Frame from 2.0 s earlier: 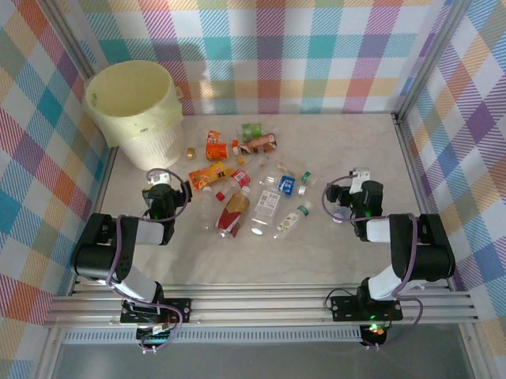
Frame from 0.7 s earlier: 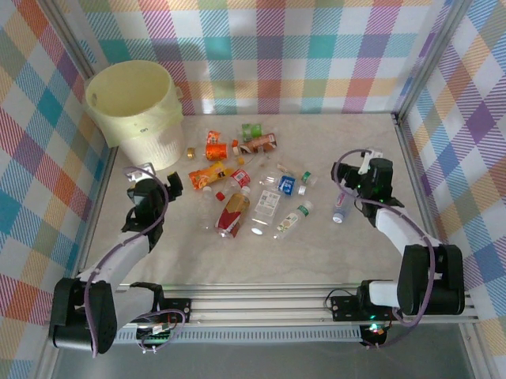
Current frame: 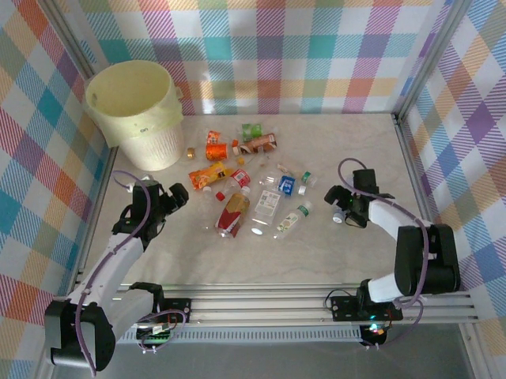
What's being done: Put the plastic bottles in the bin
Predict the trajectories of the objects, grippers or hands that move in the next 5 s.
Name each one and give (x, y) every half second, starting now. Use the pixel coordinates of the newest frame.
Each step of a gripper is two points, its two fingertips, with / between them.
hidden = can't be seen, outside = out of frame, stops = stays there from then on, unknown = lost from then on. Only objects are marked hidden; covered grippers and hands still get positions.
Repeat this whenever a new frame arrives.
clear bottle with purple label: (343, 202) (343, 202) (342, 198) (311, 175) (277, 180) (269, 178) (255, 168) (241, 158) (191, 112) (140, 68) (130, 72)
robot's left gripper: (156, 206)/(179, 191) (166, 210)/(189, 195) (181, 205)/(201, 190) (224, 184)/(242, 176) (257, 174)/(275, 171) (266, 171)/(280, 169) (263, 170)/(274, 168) (234, 152)/(249, 152) (176, 94)/(194, 92) (114, 56)/(132, 48) (108, 68)/(118, 56)
robot's right gripper: (331, 199)/(352, 214) (333, 203)/(353, 214) (337, 197)/(350, 204) (305, 188)/(316, 189) (278, 196)/(285, 192) (270, 197)/(276, 192) (266, 198)/(275, 190) (277, 188)/(296, 177) (294, 182)/(319, 180) (298, 183)/(323, 182) (308, 180)/(334, 184)

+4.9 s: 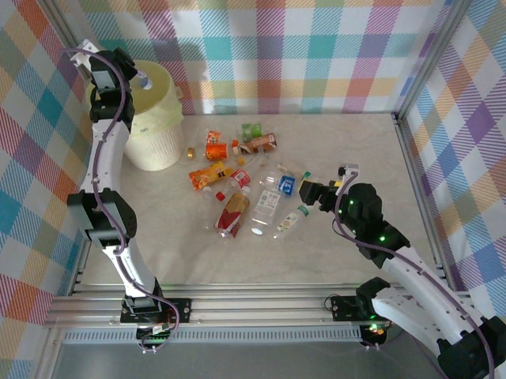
clear bottle with purple label: (126, 70) (142, 80) hidden hidden hidden hidden hidden hidden hidden hidden hidden
robot's left gripper: (104, 65)/(115, 54) (125, 81)/(131, 67) (128, 92)/(134, 73) (129, 88)/(137, 67) (125, 69)/(139, 45) (135, 82)/(154, 62) (183, 124)/(204, 114) (186, 158)/(208, 149) (180, 168)/(204, 160) (180, 169)/(204, 160) (186, 170)/(210, 161)
robot's right gripper: (304, 181)/(329, 183) (322, 182)/(347, 190) (326, 186)/(353, 194) (330, 186)/(356, 195) (321, 186)/(347, 195) (315, 190)/(338, 201) (300, 209)/(322, 222) (276, 217)/(300, 230) (275, 221)/(298, 235) (283, 229)/(302, 241) (287, 231)/(301, 238)

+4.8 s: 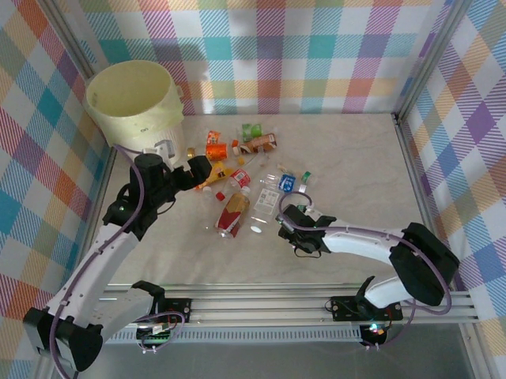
clear bottle with green neck band: (296, 222) (299, 208) (295, 192) (276, 175) (263, 167) (260, 167) (249, 166) (225, 159) (203, 144) hidden hidden
robot's left gripper: (183, 170)/(207, 161) (198, 167)/(220, 158) (235, 169)/(257, 164) (258, 164)/(279, 164) (265, 167)/(281, 170) (264, 167)/(277, 169) (248, 162)/(264, 162) (219, 153)/(237, 153) (165, 99)/(186, 96) (119, 58)/(141, 52) (100, 64)/(119, 57)
robot's right gripper: (287, 231)/(301, 239) (287, 225)/(302, 229) (285, 208)/(298, 210) (264, 190)/(278, 187) (255, 188)/(269, 183) (254, 189)/(269, 183) (247, 197)/(271, 183) (248, 195)/(272, 181) (247, 187)/(273, 176) (252, 187)/(278, 178) (257, 187)/(284, 179)

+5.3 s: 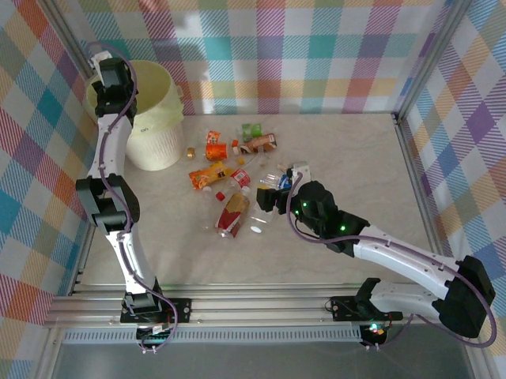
robot's left gripper: (101, 84)/(117, 78) (96, 101)/(114, 93) (92, 98)/(115, 87) (105, 86)/(134, 75) (130, 80)/(161, 68) (165, 112)/(185, 98) (167, 159)/(187, 146) (166, 179)/(187, 165) (166, 181)/(188, 167) (167, 183)/(189, 169) (169, 184)/(190, 170)
robot's right gripper: (261, 187)/(288, 180) (260, 190)/(287, 184) (261, 192)/(288, 187) (265, 192)/(293, 188) (275, 191)/(303, 192) (286, 196)/(313, 202) (279, 199)/(306, 207) (251, 203)/(277, 208) (251, 208)/(278, 214) (257, 212)/(284, 217) (259, 222)/(287, 222)

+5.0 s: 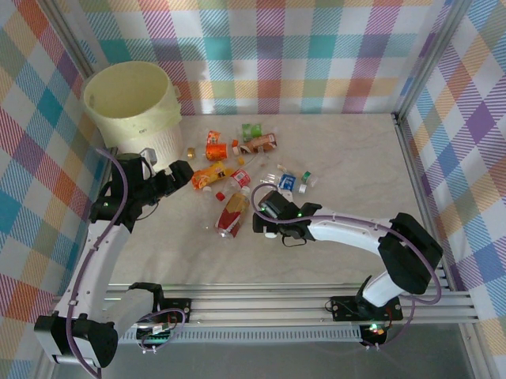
large clear bottle with white label: (270, 205) (270, 204) (266, 195) (262, 187) (254, 179) (241, 176) (233, 175) (229, 175) (175, 113) (134, 80) (117, 78)
clear bottle with blue label: (287, 183) (287, 183) hidden hidden hidden hidden hidden hidden hidden hidden (283, 194)
robot's left gripper: (169, 184)/(190, 170) (169, 185)/(190, 170) (173, 186)/(193, 170) (193, 181)/(213, 171) (225, 177)/(245, 173) (227, 171)/(246, 168) (228, 169)/(239, 167) (219, 169)/(231, 166) (163, 109)/(181, 105) (107, 67)/(124, 58) (103, 80)/(114, 68)
robot's right gripper: (260, 222)/(287, 222) (259, 219)/(286, 221) (261, 218)/(285, 220) (259, 207)/(281, 205) (246, 195)/(267, 189) (233, 196)/(252, 186) (231, 196)/(249, 186) (230, 199)/(253, 187) (246, 189)/(273, 181) (257, 191)/(285, 186) (267, 194)/(295, 191)

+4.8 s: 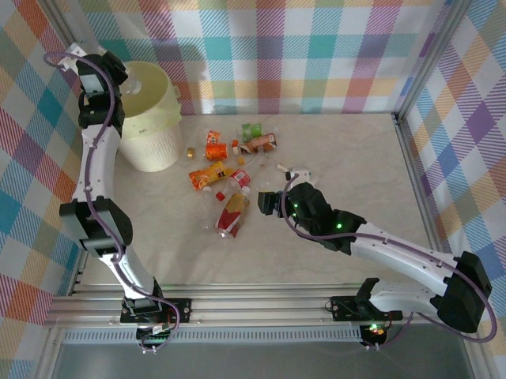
large clear bottle with white label: (115, 71) (120, 88) hidden hidden hidden hidden hidden hidden hidden hidden hidden
robot's left gripper: (94, 70)/(106, 58) (115, 96)/(124, 84) (118, 101)/(131, 84) (120, 100)/(136, 81) (114, 88)/(131, 67) (122, 97)/(145, 79) (130, 129)/(156, 114) (148, 174)/(173, 160) (175, 182)/(203, 173) (185, 178)/(213, 168) (190, 174)/(217, 165)
robot's right gripper: (263, 193)/(291, 189) (266, 196)/(295, 193) (265, 198)/(293, 195) (264, 200)/(293, 197) (264, 199)/(292, 197) (265, 201)/(293, 196) (274, 206)/(299, 196) (270, 206)/(292, 193) (270, 209)/(289, 198) (271, 209)/(286, 202) (275, 207)/(288, 201)

